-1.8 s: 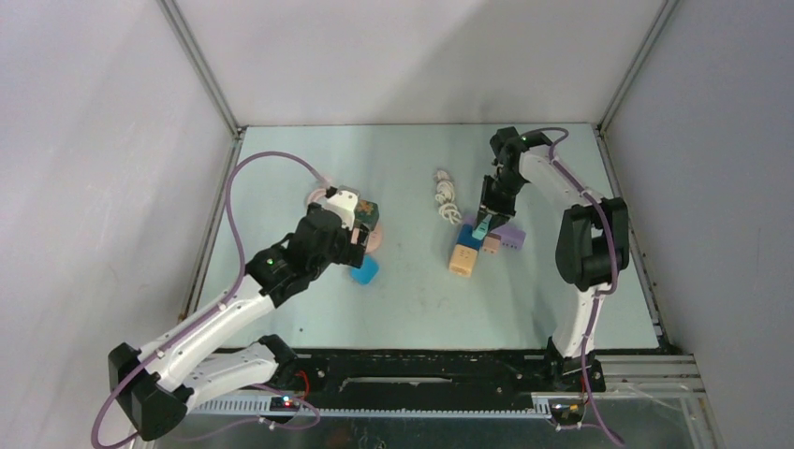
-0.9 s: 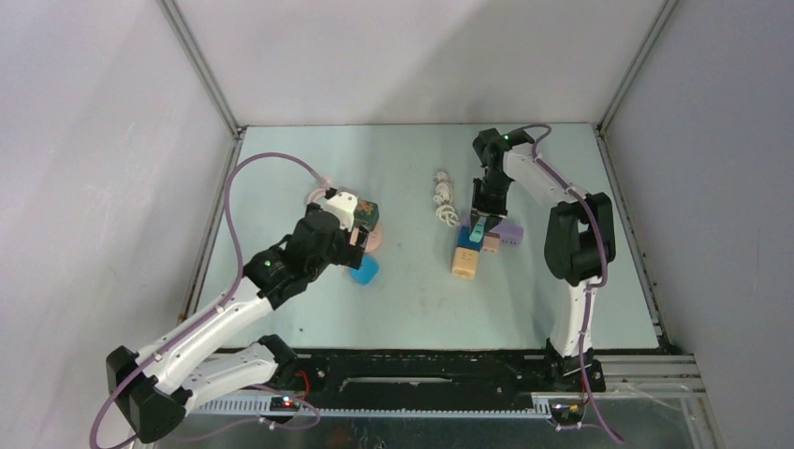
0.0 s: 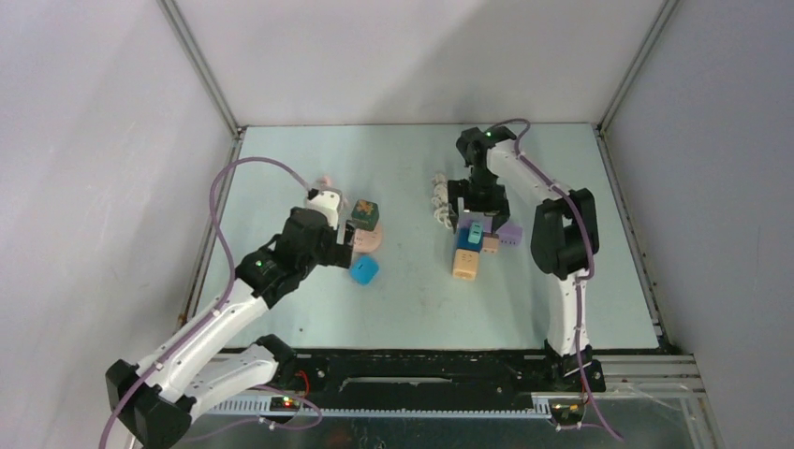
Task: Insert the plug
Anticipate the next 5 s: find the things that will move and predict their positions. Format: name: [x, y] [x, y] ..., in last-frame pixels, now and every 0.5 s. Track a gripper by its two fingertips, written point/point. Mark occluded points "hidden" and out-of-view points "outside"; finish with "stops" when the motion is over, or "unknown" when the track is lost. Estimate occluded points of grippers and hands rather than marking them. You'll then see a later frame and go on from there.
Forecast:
blue square plug: [363, 269] [363, 269] [363, 269] [362, 271] [356, 274] [351, 278] [351, 278] [351, 278] [347, 279] [336, 280] [333, 280]
round pink power strip: [363, 236] [363, 236] [363, 236] [358, 239] [348, 247] [339, 254] [341, 252] [356, 216] stops
dark green cube adapter: [366, 215] [366, 215] [366, 215] [361, 219] [350, 230] [340, 240] [345, 234] [360, 196] stops
coiled pink cable: [325, 198] [325, 198] [325, 198] [325, 200] [324, 204] [324, 208] [325, 205] [328, 182] stops
robot's left gripper: [315, 236]/[349, 245] [339, 282]/[368, 284] [344, 274]/[374, 269] [301, 265]/[329, 249] [294, 271]/[322, 253] [302, 280]/[330, 263] [332, 279]/[357, 264] [353, 231]/[377, 220] [315, 262]/[343, 244] [306, 276]/[333, 256] [306, 287]/[338, 278]
robot's right gripper: [457, 231]/[492, 232] [464, 203]/[502, 203] [428, 213]/[462, 209] [370, 262]/[393, 259] [352, 277]/[369, 276] [358, 268]/[376, 270] [383, 242]/[402, 245] [387, 244]/[406, 247] [368, 265]/[384, 267] [336, 288]/[349, 290] [396, 231]/[414, 234]

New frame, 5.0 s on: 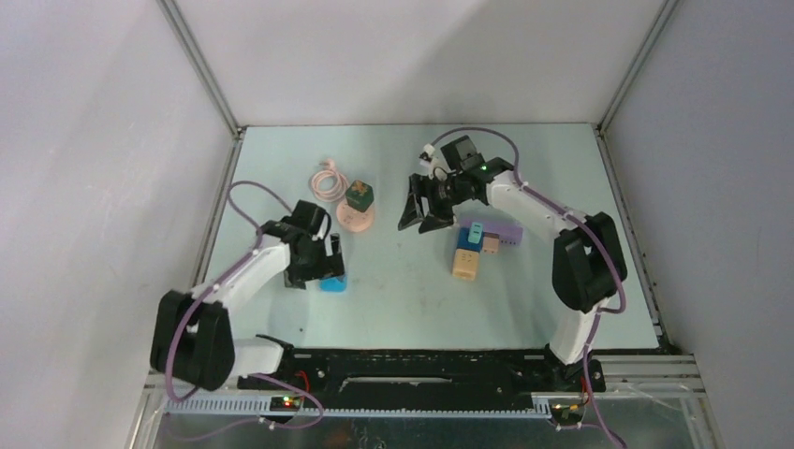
blue square plug: [333, 280] [333, 280] [334, 277] [330, 263] [322, 236] [316, 213] [336, 220] [341, 233] [338, 250] [343, 260] [351, 267]
round pink power strip: [355, 216] [355, 216] [355, 216] [356, 215] [355, 215] [355, 217] [359, 241] [363, 254] [367, 261] stops
dark green cube adapter: [360, 196] [360, 196] [360, 196] [360, 196] [360, 196] [360, 198] [365, 222] [369, 234] [373, 241] stops
coiled pink cable: [328, 182] [328, 182] [328, 182] [328, 182] [328, 182] [329, 184] [334, 197] [338, 207] [342, 217] stops
robot's left gripper: [306, 285]/[340, 279] [316, 274]/[347, 275] [324, 274]/[348, 275] [323, 260]/[347, 261] [304, 230]/[328, 229] [307, 208]/[327, 201] [330, 204]/[348, 197] [331, 227]/[351, 223] [326, 234]/[347, 241] [344, 261]/[362, 273] [350, 259]/[368, 271]
robot's right gripper: [399, 228]/[418, 231] [412, 222]/[431, 226] [414, 222]/[433, 226] [401, 213]/[420, 216] [372, 176]/[390, 182] [364, 165]/[377, 176] [353, 195]/[363, 203] [366, 224]/[380, 231] [405, 183]/[424, 186] [432, 217]/[453, 222] [442, 212]/[463, 217]

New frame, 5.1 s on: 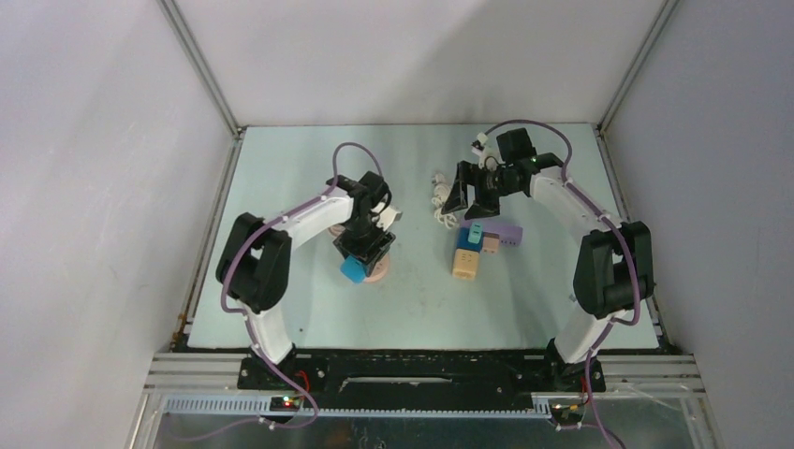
blue square plug: [354, 269] [354, 271] [355, 268] [367, 253] [378, 240] [383, 236] hidden [392, 227] stops
robot's left gripper: [351, 261]/[369, 274] [351, 266]/[368, 278] [351, 260]/[369, 272] [359, 227]/[376, 243] [374, 223]/[388, 244] [380, 220]/[394, 242] [381, 213]/[395, 235] [360, 210]/[382, 238] [370, 207]/[392, 239] [387, 215]/[400, 237] [387, 216]/[400, 237]
robot's right gripper: [443, 212]/[464, 217] [443, 213]/[464, 218] [442, 214]/[463, 219] [408, 228]/[426, 232] [376, 232]/[386, 237] [365, 239]/[373, 244] [369, 232]/[372, 236] [379, 225]/[382, 228] [377, 232]/[380, 235] [377, 233]/[380, 235] [383, 228]/[394, 232]

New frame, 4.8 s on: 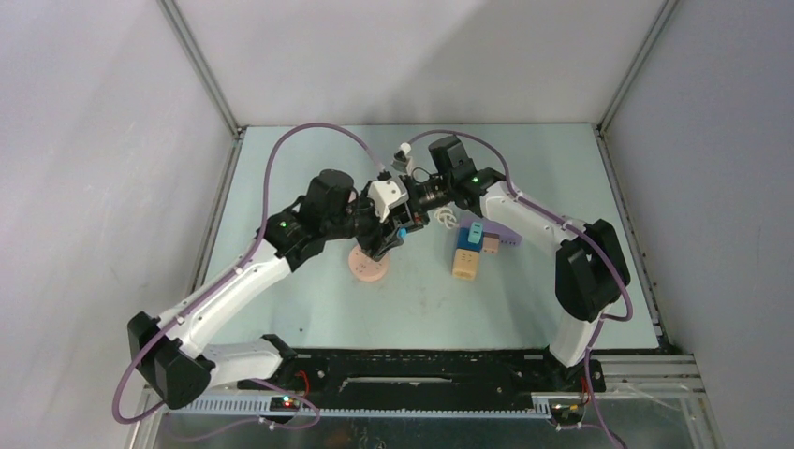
blue square plug: [393, 228] [389, 227] [385, 226] [383, 226] [384, 225] [383, 226] [385, 235] [386, 241] [392, 222] [395, 186] [389, 187]
robot's left gripper: [389, 217]/[402, 239] [383, 212]/[396, 234] [377, 218]/[391, 239] [376, 217]/[391, 238] [380, 213]/[394, 236] [379, 217]/[392, 240] [378, 228]/[390, 249] [378, 230]/[391, 251] [365, 207]/[392, 230] [372, 196]/[387, 194] [394, 190]/[396, 189]
robot's right gripper: [378, 234]/[382, 236] [390, 220]/[401, 224] [389, 224]/[389, 224] [389, 221]/[391, 222] [387, 216]/[396, 220] [388, 214]/[393, 217] [383, 228]/[384, 229] [384, 230]/[386, 231] [395, 214]/[397, 214] [406, 178]/[407, 178] [404, 174]/[405, 174]

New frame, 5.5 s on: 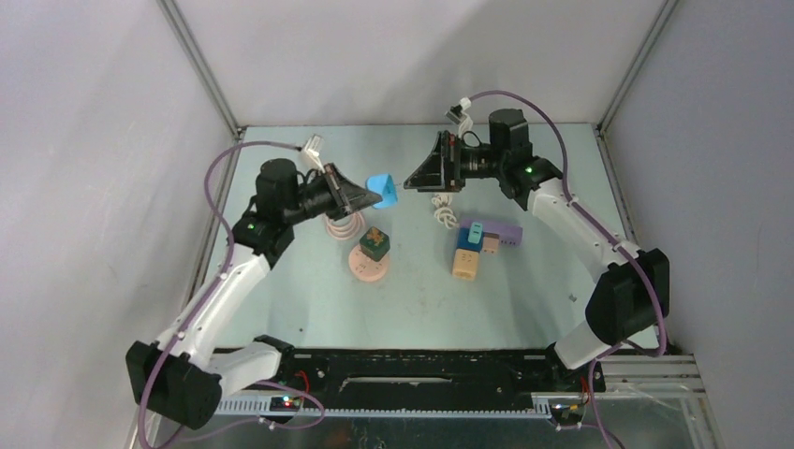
blue square plug: [382, 191] [347, 237] [340, 266] [338, 276] [351, 284] [363, 287] [373, 291] stops
round pink power strip: [368, 263] [368, 263] [368, 264] [373, 271] [390, 293] stops
dark green cube adapter: [375, 243] [375, 243] [375, 244] [379, 252] [399, 276] stops
coiled pink cable: [344, 220] [344, 220] [344, 220] [350, 223] [378, 239] stops
robot's left gripper: [379, 197]/[379, 197] [341, 247]/[342, 247] [338, 269]/[339, 269] [334, 277]/[334, 277] [349, 284]/[349, 284] [368, 283]/[369, 282] [373, 290]/[373, 290] stops
robot's right gripper: [405, 184]/[417, 188] [395, 213]/[415, 213] [366, 219]/[385, 216] [369, 237]/[374, 238] [396, 259]/[406, 263] [406, 246]/[419, 252] [415, 246]/[428, 253] [417, 243]/[430, 250] stops

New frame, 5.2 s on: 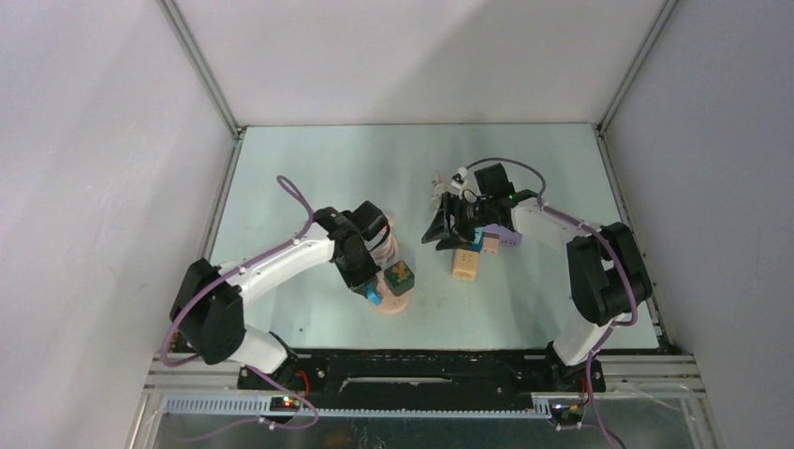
robot's left gripper: [371, 293]/[371, 292] [373, 291]/[373, 291] [374, 291]/[374, 291] [377, 290]/[377, 290] [377, 293]/[377, 293] [376, 294]/[376, 294] [374, 293]/[375, 293] [370, 283]/[371, 283] [370, 277]/[371, 276] [368, 284]/[369, 284] [367, 286]/[367, 286]

